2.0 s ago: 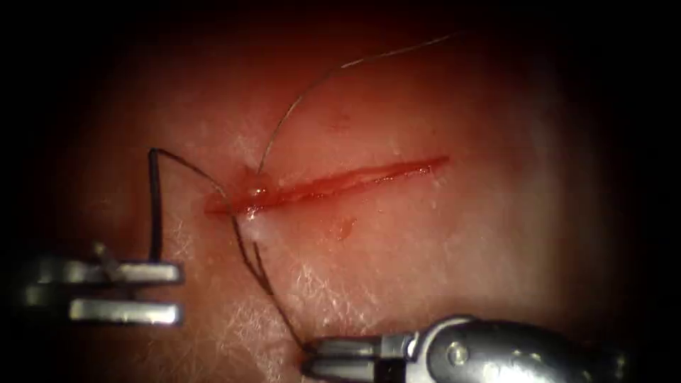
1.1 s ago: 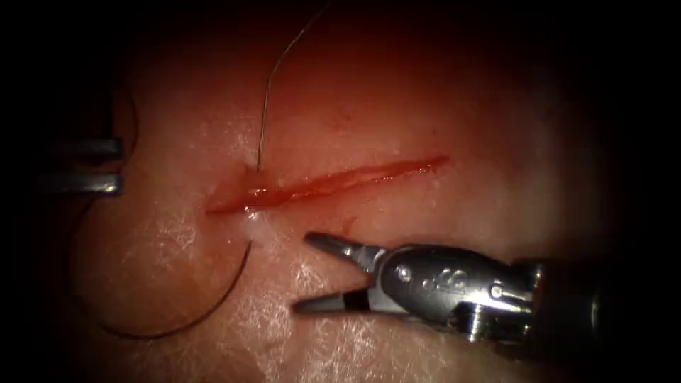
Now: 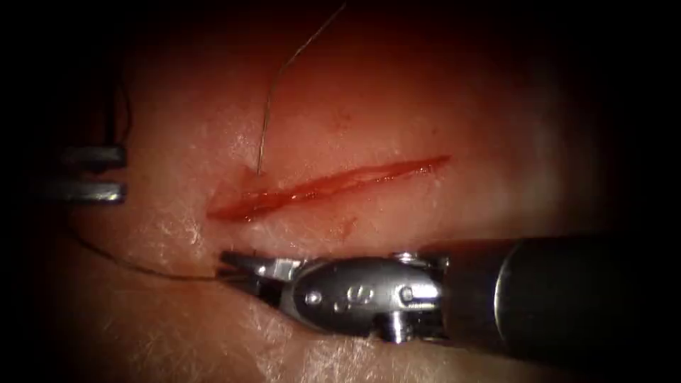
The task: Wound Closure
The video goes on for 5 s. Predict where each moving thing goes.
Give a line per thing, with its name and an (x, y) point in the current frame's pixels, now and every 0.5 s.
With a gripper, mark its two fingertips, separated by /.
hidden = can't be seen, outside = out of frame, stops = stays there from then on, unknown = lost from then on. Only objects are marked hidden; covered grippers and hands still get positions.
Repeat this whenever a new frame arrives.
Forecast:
curved suture needle: (111, 119) (135, 146) hidden hidden hidden (109, 112) (116, 124) (115, 129) (109, 128) stops
thin dark suture thread: (213, 186) (239, 202) (235, 215) (234, 218) (231, 218) (226, 215) (223, 216) (223, 218) (223, 218) (223, 218) (219, 214)
left gripper: (124, 156)/(123, 194) (156, 185)/(155, 221) (128, 164)/(127, 197) (82, 129)/(82, 160) (104, 140)/(104, 171) (121, 147)/(121, 177) (131, 155)/(131, 184) (131, 156)/(131, 185) (126, 151)/(125, 181) stops
right gripper: (220, 257)/(216, 273) (277, 356)/(275, 371) outside (333, 294)/(327, 370) (272, 253)/(266, 324) (229, 263)/(226, 303) outside outside (290, 279)/(289, 352) (240, 244)/(235, 310) (274, 321)/(272, 347)

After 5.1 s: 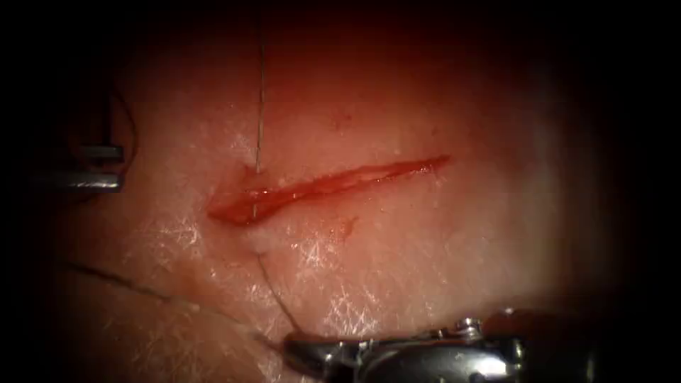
curved suture needle: (106, 128) (94, 147) (86, 167) (84, 177) (86, 179) (87, 180) (85, 179) (71, 175) (45, 163) hidden hidden
thin dark suture thread: (218, 213) (218, 218) (218, 214) (218, 213) (218, 213) (211, 215) (216, 210) (272, 176) (275, 179) (295, 197) (315, 215)
left gripper: (121, 152)/(119, 182) (109, 183)/(109, 212) (101, 201)/(100, 228) (99, 211)/(98, 238) (100, 215)/(100, 241) (101, 216)/(100, 242) (98, 214)/(97, 241) (81, 210)/(80, 236) (51, 197)/(50, 222) outside outside
right gripper: (285, 342)/(284, 357) outside outside (304, 244)/(304, 312) (275, 240)/(279, 305) (234, 253)/(239, 295) (206, 273)/(208, 289) outside outside outside outside

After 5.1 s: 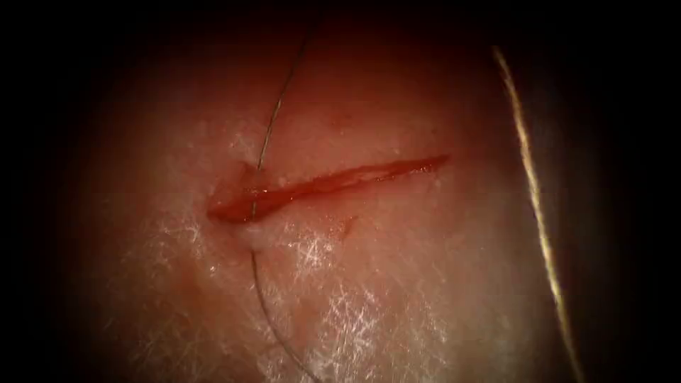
thin dark suture thread: (319, 218) (317, 220) (316, 222) (314, 223) (314, 219) (314, 227) (297, 221) (276, 212) (259, 204) stops
left gripper: outside outside outside outside (49, 173)/(49, 200) (85, 127)/(84, 154) (98, 109)/(97, 136) (103, 101)/(103, 127) (109, 95)/(109, 121) stops
right gripper: outside outside outside (291, 268)/(275, 334) (282, 297)/(275, 321) (304, 337)/(300, 352) (302, 329)/(289, 363) (293, 310)/(268, 368) (263, 281)/(223, 353) (255, 260)/(214, 320) (269, 256)/(223, 304)

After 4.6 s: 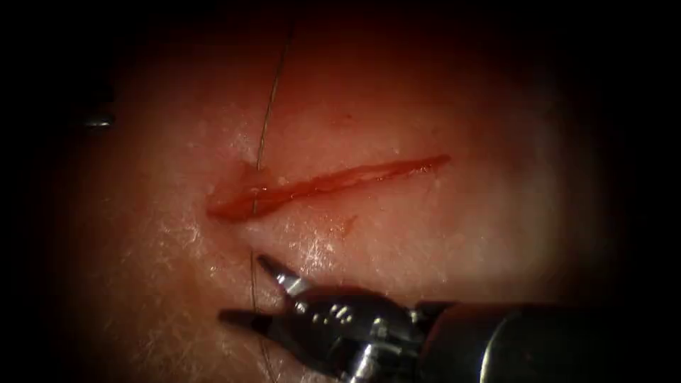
left gripper: (113, 96)/(113, 122) (111, 99)/(111, 126) (110, 99)/(110, 126) (105, 99)/(105, 125) (104, 99)/(104, 124) (104, 99)/(104, 124) (105, 99)/(105, 124) (105, 99)/(105, 124) (105, 99)/(105, 124) (99, 96)/(99, 122) (83, 89)/(83, 114)
right gripper: (259, 257)/(219, 316) (271, 255)/(223, 301) (277, 279)/(262, 296) (306, 335)/(298, 347) outside (416, 373)/(388, 382) (305, 292)/(269, 360) (271, 266)/(228, 323) (280, 267)/(250, 302) (283, 271)/(275, 282) outside

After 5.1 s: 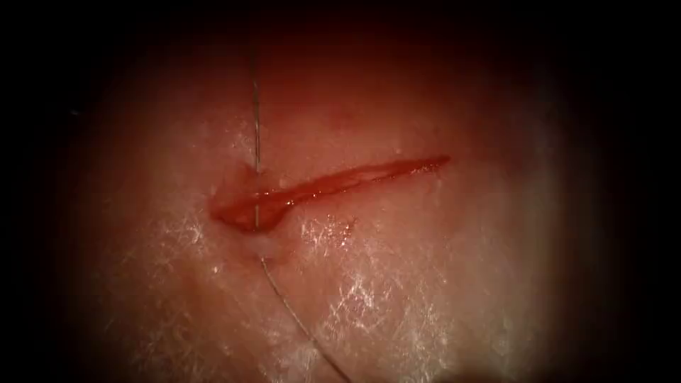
right gripper: outside (353, 331)/(319, 382) (308, 303)/(266, 353) (274, 277)/(245, 309) (274, 278)/(269, 289) (301, 332)/(295, 343) (311, 368)/(304, 381) (375, 361)/(340, 382) (337, 334)/(297, 363) (273, 288)/(225, 331) (267, 294)/(259, 304)

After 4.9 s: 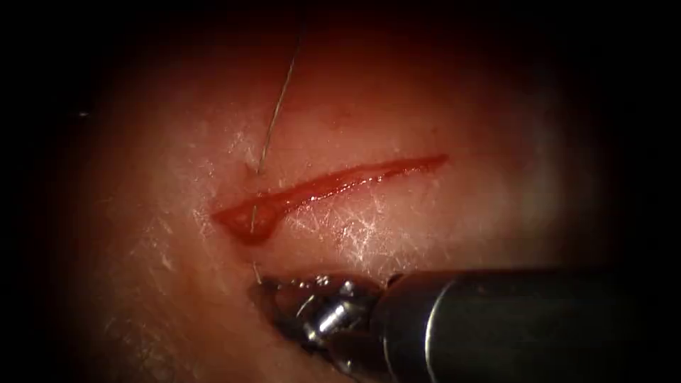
thin dark suture thread: (263, 207) (263, 211) (259, 210) (255, 212) (251, 214) (248, 216) (250, 216) (254, 219) (262, 219) (329, 211) (335, 204)
left gripper: (88, 88)/(88, 114) (87, 88)/(87, 114) (87, 88)/(87, 114) (85, 88)/(85, 113) (84, 87)/(84, 112) (82, 86)/(82, 112) (85, 86)/(85, 112) (87, 87)/(87, 113) (85, 86)/(85, 112) (80, 85)/(80, 110) (106, 62)/(106, 87)
right gripper: (257, 282)/(250, 292) (306, 342)/(297, 353) outside outside outside (302, 312)/(260, 364) (288, 254)/(239, 295) (280, 277)/(270, 286) (329, 329)/(321, 339) (361, 365)/(354, 371) (368, 368)/(346, 382)

